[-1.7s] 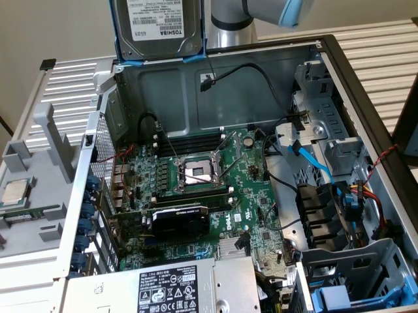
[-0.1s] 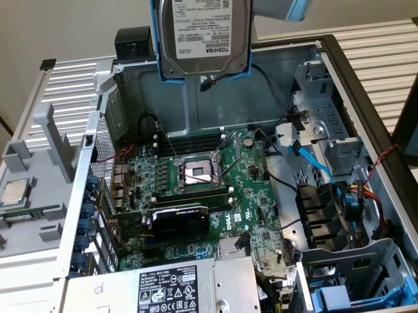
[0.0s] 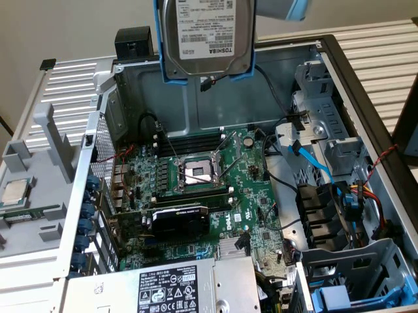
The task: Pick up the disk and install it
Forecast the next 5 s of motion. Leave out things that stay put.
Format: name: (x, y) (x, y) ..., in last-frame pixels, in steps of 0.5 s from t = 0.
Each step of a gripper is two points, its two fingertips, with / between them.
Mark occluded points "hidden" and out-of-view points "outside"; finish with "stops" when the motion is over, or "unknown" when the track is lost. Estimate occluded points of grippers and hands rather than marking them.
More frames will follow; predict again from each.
hard disk in blue caddy: (205, 8) (225, 9) (244, 10) (263, 11) (275, 12) (286, 15) (295, 17) (305, 20) (312, 22) (321, 25) (333, 29)

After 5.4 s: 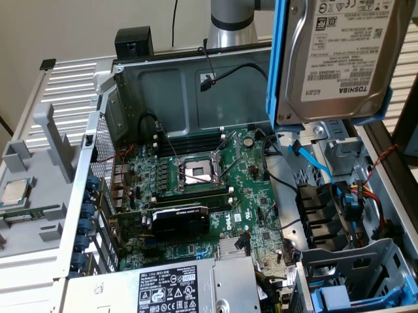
hard disk in blue caddy: (346, 31) (358, 34) (370, 38) (381, 43) (393, 48) (405, 53) (411, 60) (412, 68) (414, 77) (416, 85) (417, 88)
black robot gripper: outside outside outside outside outside (404, 16)/(398, 5) (406, 25)/(400, 13) (409, 39)/(404, 27) (413, 53)/(407, 40) (416, 67)/(410, 53) (417, 74)/(411, 59)

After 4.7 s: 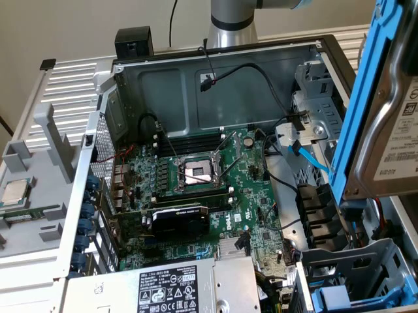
hard disk in blue caddy: (417, 88) (417, 89) (417, 89) (417, 90) (417, 90) (417, 91) (416, 93) (416, 97) (415, 104) (414, 121) (413, 138)
black robot gripper: (417, 73)/(411, 59) (417, 74)/(411, 59) (417, 75)/(411, 60) (417, 75)/(411, 61) (417, 76)/(411, 62) (417, 77)/(411, 63) (416, 81)/(410, 66) (415, 85)/(410, 71) (415, 93)/(409, 79) (413, 112)/(407, 98) (410, 132)/(405, 118)

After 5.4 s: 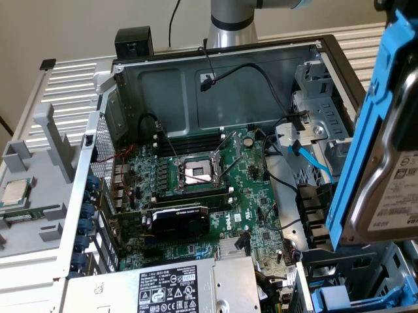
hard disk in blue caddy: (411, 151) (409, 168) (406, 183) (403, 195) (399, 196) (395, 195) (392, 194) (388, 193) (384, 194) (381, 195) (378, 195)
black robot gripper: (408, 148)/(402, 134) (406, 166)/(400, 152) (403, 182)/(397, 168) (399, 195)/(393, 181) (395, 196)/(389, 182) (390, 195)/(385, 181) (385, 194)/(380, 179) (381, 194)/(376, 180) (377, 197)/(373, 182) (373, 199)/(369, 185) (370, 199)/(366, 184)

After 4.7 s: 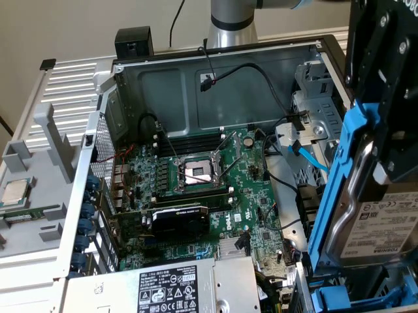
black robot gripper: (371, 198)/(367, 184) (370, 199)/(366, 185) (368, 199)/(365, 185) (368, 199)/(364, 185) (369, 202)/(365, 187) (369, 203)/(365, 188) (370, 204)/(366, 189) (369, 204)/(365, 190) stops

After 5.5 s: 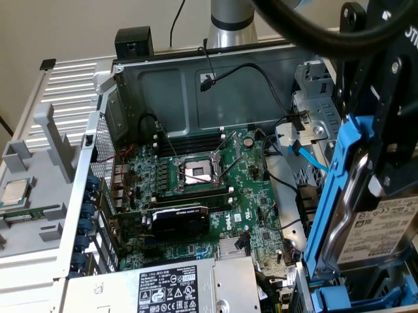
hard disk in blue caddy: (373, 202) (372, 204) (372, 205) (371, 206) (371, 207) (371, 209) (370, 209) stops
black robot gripper: (367, 208)/(363, 194) (366, 210)/(362, 196) (366, 211)/(362, 197) (365, 212)/(362, 198) (365, 213)/(361, 199) (365, 214)/(361, 200) (364, 215)/(360, 201) stops

